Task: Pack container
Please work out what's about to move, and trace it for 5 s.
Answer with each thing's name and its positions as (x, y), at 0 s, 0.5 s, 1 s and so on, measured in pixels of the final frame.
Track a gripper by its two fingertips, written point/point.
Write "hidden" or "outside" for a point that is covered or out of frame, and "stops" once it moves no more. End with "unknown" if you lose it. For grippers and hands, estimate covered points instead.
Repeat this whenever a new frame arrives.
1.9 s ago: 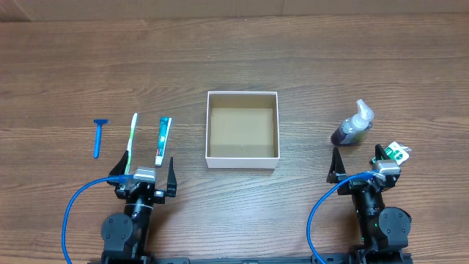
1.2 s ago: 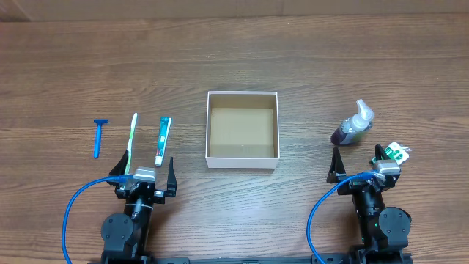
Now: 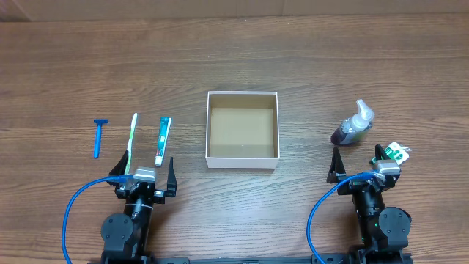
robot's left gripper: (130, 152)/(170, 158) (130, 152)/(170, 158) (131, 154)/(170, 158) (117, 159)/(161, 160) (118, 150)/(162, 149) (122, 149)/(164, 148) stops
robot's right gripper: (336, 148)/(375, 147) (336, 148)/(375, 147) (333, 151)/(369, 151) (340, 141)/(379, 143) (362, 110)/(401, 125) (347, 112)/(385, 116) (344, 115)/(380, 116) (347, 116)/(373, 117) (352, 115)/(367, 115) stops

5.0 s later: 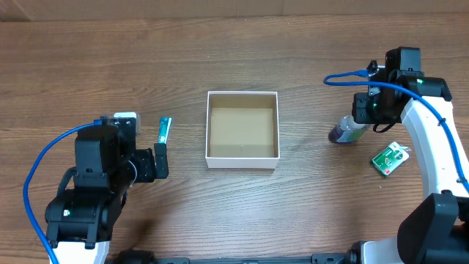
clear pump soap bottle: (352, 125) (348, 120) (295, 116) (238, 113) (225, 100) (227, 108) (231, 106) stops
robot's right gripper: (354, 114)/(364, 114) (351, 107)/(361, 108) (267, 84)/(272, 82) (228, 85)/(233, 84) (225, 68)/(230, 67) (223, 80)/(229, 79) (224, 81)/(242, 78) (225, 90)/(246, 86) (232, 78)/(261, 73) (376, 80)/(407, 112) (394, 132)/(412, 164)

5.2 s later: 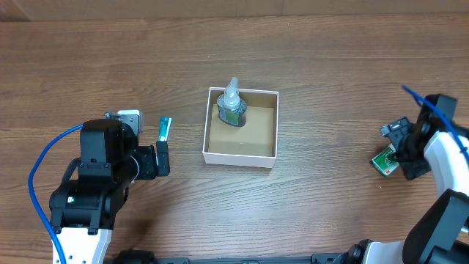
green and white soap packet: (390, 158) (390, 158) (390, 158) (386, 159) (379, 124) (294, 106) (264, 110) (261, 115) (262, 121) stops
robot's right gripper: (388, 137)/(406, 168) (378, 143)/(400, 171) (380, 150)/(395, 170) (380, 153)/(391, 166) (378, 121)/(391, 133) (278, 104)/(296, 102) (254, 111)/(270, 109) (248, 111)/(270, 108) (250, 115)/(274, 113) (276, 145)/(285, 144) (279, 177)/(279, 177)

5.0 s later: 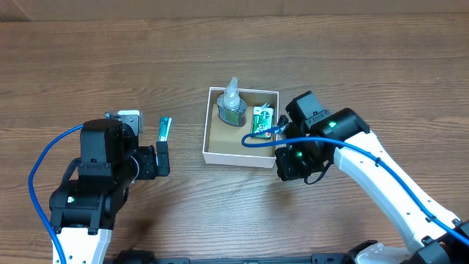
robot's left gripper: (124, 150)/(166, 148) (124, 150)/(166, 148) (124, 150)/(166, 148) (124, 150)/(166, 148) (124, 150)/(166, 148) (124, 151)/(165, 147) (128, 147)/(167, 137) (141, 139)/(176, 131) (147, 143)/(180, 138) (150, 147)/(177, 144) (160, 149)/(166, 148)
robot's right gripper: (280, 175)/(280, 175) (263, 176)/(264, 175) (266, 166)/(268, 165) (270, 160)/(273, 159) (272, 166)/(277, 164) (324, 133)/(362, 144) (332, 142)/(367, 156) stops

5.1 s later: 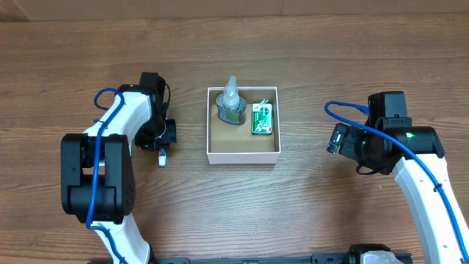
small toothpaste tube: (162, 142) hidden hidden hidden hidden (246, 152) stops
green and white toothbrush: hidden hidden (130, 145) (130, 145) (130, 145) (130, 145) (130, 145) (132, 145) (140, 146) (143, 146) (157, 131)
robot's left gripper: (161, 148)/(164, 148) (161, 137)/(162, 137) (232, 109)/(232, 109) (234, 131)/(240, 139) (213, 112)/(234, 129) (99, 104)/(131, 97) (125, 141)/(151, 135) (131, 142)/(156, 137) (142, 144)/(151, 142) (145, 144)/(146, 144) (147, 142)/(148, 142)

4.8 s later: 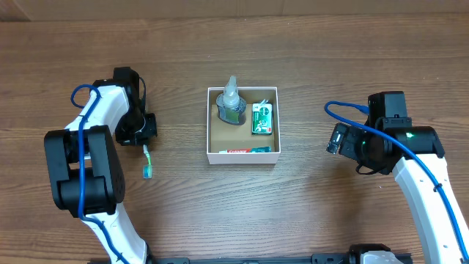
green and white toothbrush: (145, 146) (175, 109) (201, 121) (227, 134) (243, 141) stops
robot's left gripper: (145, 144)/(146, 144) (176, 98)/(176, 98) (248, 121)/(248, 121) (235, 114)/(248, 132) (110, 89)/(146, 90) (79, 139)/(106, 127) (91, 144)/(116, 134) (98, 140)/(109, 136) (104, 139)/(105, 139) (119, 120)/(119, 120) (229, 109)/(230, 110)

